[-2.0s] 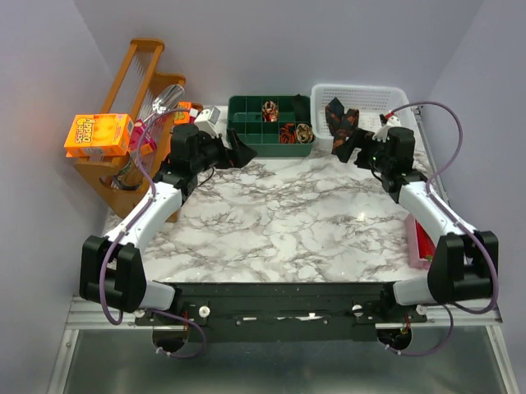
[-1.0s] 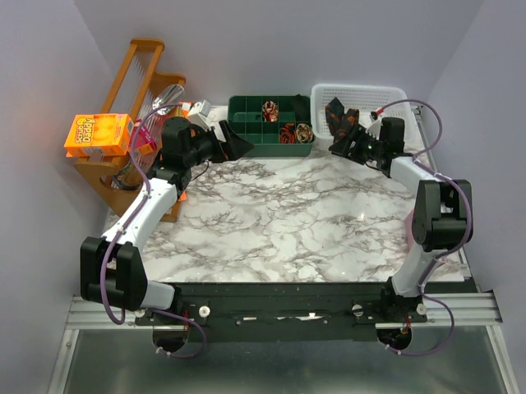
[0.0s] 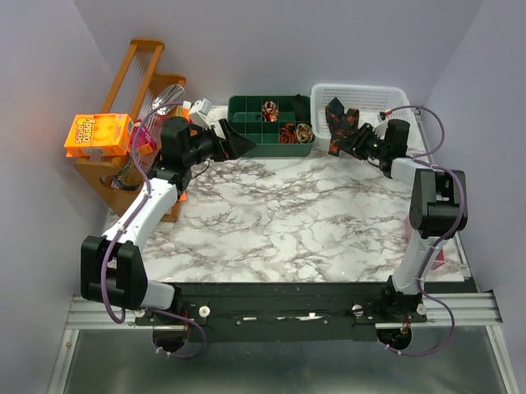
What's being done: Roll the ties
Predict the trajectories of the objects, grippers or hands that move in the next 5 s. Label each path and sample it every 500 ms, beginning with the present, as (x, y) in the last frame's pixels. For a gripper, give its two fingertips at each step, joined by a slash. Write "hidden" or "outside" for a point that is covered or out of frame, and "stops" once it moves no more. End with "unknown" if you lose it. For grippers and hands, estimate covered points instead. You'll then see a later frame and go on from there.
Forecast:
dark tie with orange flowers: (341, 124) (340, 125) (338, 124) (334, 123) (334, 123) (333, 123) (327, 124) (310, 133) (294, 153) (286, 161) (276, 166)
robot's left gripper: (238, 144)/(254, 142) (238, 146)/(254, 144) (243, 150)/(259, 143) (283, 150)/(298, 146) (304, 146)/(316, 142) (316, 142)/(316, 142) (304, 135)/(304, 135) (269, 143)/(269, 143) (246, 180)/(246, 180) (239, 193)/(239, 193) (233, 201)/(233, 201)
robot's right gripper: (336, 143)/(340, 146) (335, 145)/(335, 145) (326, 138)/(326, 138) (323, 137)/(323, 137) (318, 140)/(318, 140) (318, 141)/(318, 141) (316, 139)/(318, 153) (321, 145)/(326, 162) (316, 145)/(318, 162) (311, 128)/(312, 142) (309, 134)/(310, 138)

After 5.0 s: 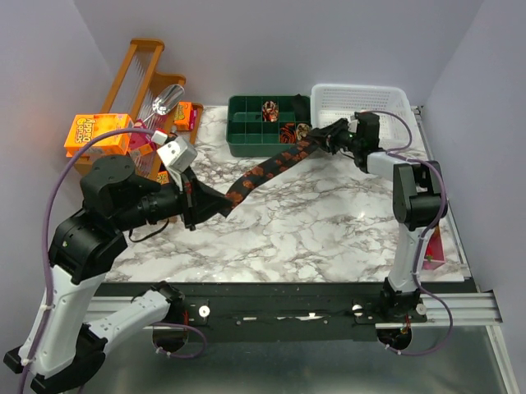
dark tie with orange flowers: (276, 166) (294, 176) (331, 197) (339, 204) (327, 206) (329, 204) (321, 209) (318, 212) stops
robot's left gripper: (233, 201)/(233, 201) (238, 205)/(238, 205) (269, 191)/(269, 191) (273, 195)/(273, 195) (254, 215)/(254, 215) (248, 220)/(248, 220) (233, 236)/(233, 236) (189, 231)/(216, 230) (249, 243)/(249, 243) (245, 264)/(245, 264) (229, 245)/(229, 245)
robot's right gripper: (309, 134)/(310, 138) (323, 132)/(323, 132) (365, 154)/(365, 154) (385, 171)/(385, 171) (378, 170)/(384, 187) (391, 167)/(402, 188) (381, 165)/(395, 184) (329, 175)/(351, 182) (290, 200)/(312, 197) (288, 205)/(309, 201) (288, 205)/(310, 202)

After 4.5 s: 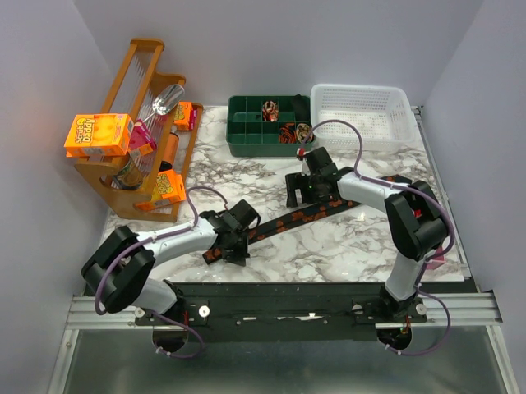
robot's left gripper: (245, 263)/(245, 263) (228, 243)/(228, 243) (229, 220)/(229, 220) (222, 213)/(234, 212) (201, 207)/(213, 201) (195, 212)/(209, 204) (197, 212)/(210, 205) (200, 218)/(212, 210) (194, 224)/(205, 214) (197, 220)/(206, 214) (198, 228)/(205, 223)
robot's right gripper: (288, 205)/(309, 201) (289, 205)/(310, 202) (291, 207)/(313, 204) (297, 203)/(320, 201) (286, 196)/(308, 191) (265, 212)/(284, 203) (238, 209)/(255, 199) (230, 225)/(243, 215) stops

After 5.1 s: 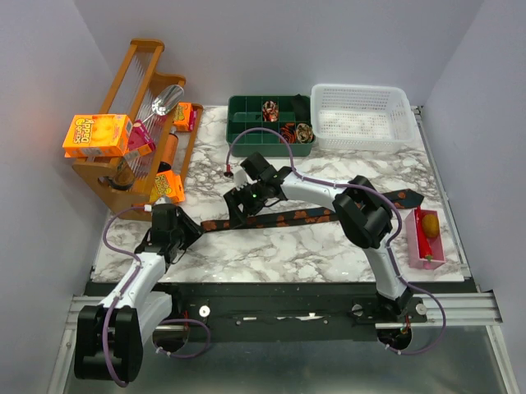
robot's left gripper: (196, 234)/(203, 228) (198, 232)/(205, 226) (201, 228)/(208, 223) (204, 227)/(206, 225) (203, 224)/(204, 224) (205, 221)/(205, 221) (209, 218)/(210, 218) (211, 218)/(212, 217) (213, 215)/(213, 215) (214, 216)/(215, 215) (199, 220)/(211, 214)
robot's right gripper: (230, 227)/(243, 218) (231, 229)/(243, 219) (232, 229)/(244, 219) (234, 223)/(247, 213) (225, 213)/(225, 213) (217, 220)/(217, 220) (219, 224)/(219, 224) (218, 225)/(218, 225) (217, 227)/(217, 227) (218, 227)/(218, 227) (221, 232)/(221, 232)

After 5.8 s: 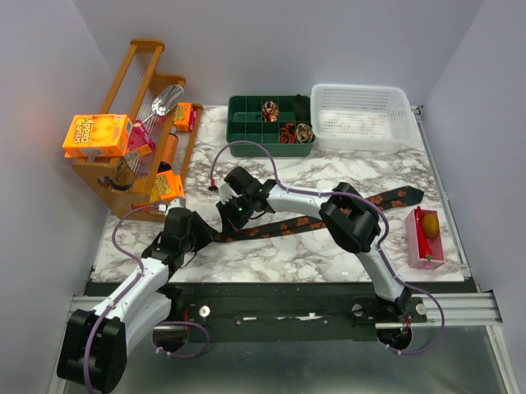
robot's left gripper: (209, 236)/(216, 231) (211, 233)/(213, 232) (211, 230)/(212, 230) (212, 228)/(213, 227) (212, 226)/(213, 225) (212, 225)/(213, 224) (212, 225)/(213, 224) (211, 225)/(213, 225) (215, 221)/(216, 220) (216, 220)/(216, 220) (213, 217)/(213, 217)
robot's right gripper: (225, 235)/(225, 235) (226, 236)/(226, 236) (222, 232)/(232, 219) (226, 238)/(234, 224) (226, 239)/(231, 230) (225, 238)/(231, 230) (226, 227)/(226, 227) (227, 236)/(227, 236) (221, 236)/(221, 236) (219, 237)/(219, 237) (217, 231)/(217, 231)

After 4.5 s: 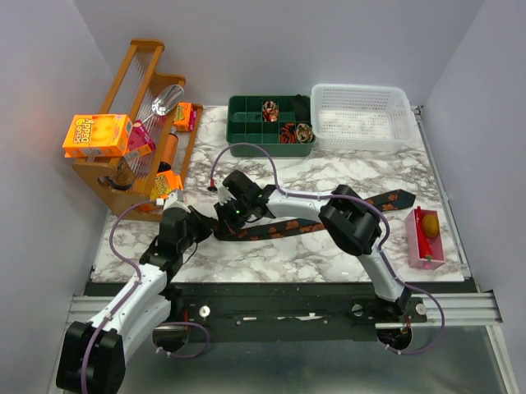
robot's left gripper: (216, 220)/(216, 220) (212, 217)/(212, 217) (205, 219)/(205, 219) (217, 222)/(217, 222) (232, 226)/(232, 226) (229, 230)/(242, 226) (230, 227)/(242, 222) (238, 228)/(238, 228) (239, 233)/(239, 233) (241, 231)/(241, 231) (219, 233)/(232, 226)
robot's right gripper: (219, 237)/(219, 237) (217, 229)/(217, 229) (238, 209)/(238, 209) (253, 222)/(253, 222) (254, 227)/(254, 227) (254, 231)/(254, 231) (253, 232)/(253, 232) (241, 226)/(241, 226) (240, 231)/(240, 231) (238, 236)/(238, 236) (237, 236)/(237, 236)

